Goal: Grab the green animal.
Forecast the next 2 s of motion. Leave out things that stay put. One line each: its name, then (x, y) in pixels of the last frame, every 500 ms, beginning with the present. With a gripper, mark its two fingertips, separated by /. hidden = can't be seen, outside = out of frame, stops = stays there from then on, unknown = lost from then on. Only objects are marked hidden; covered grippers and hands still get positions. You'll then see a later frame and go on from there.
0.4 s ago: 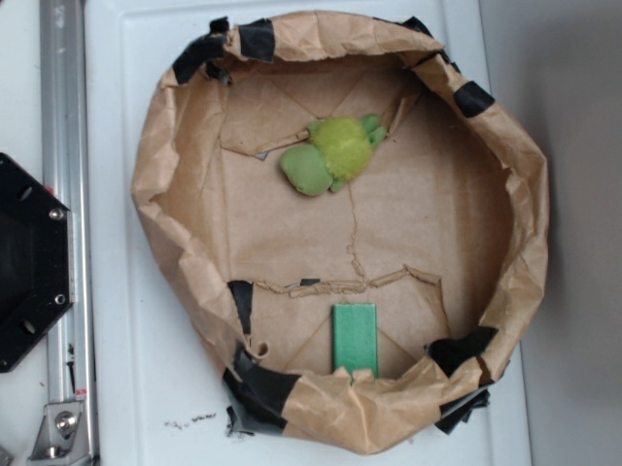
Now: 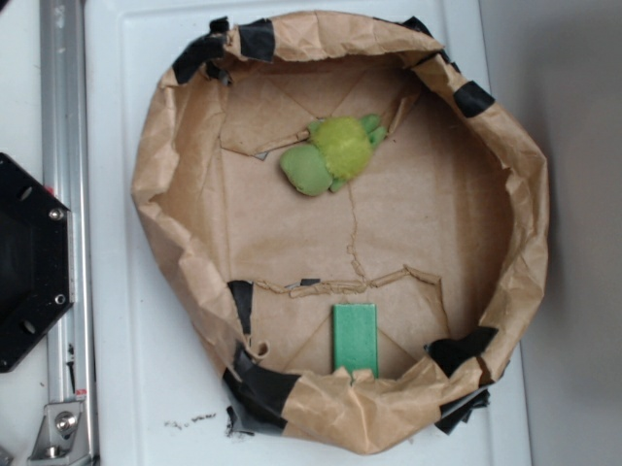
green plush turtle: (331, 154) (331, 154) (331, 154) (334, 154) (334, 167)
black robot gripper: outside (313, 248)/(282, 160) (362, 186)/(326, 116) (362, 189)/(334, 125) (358, 199)/(340, 141)

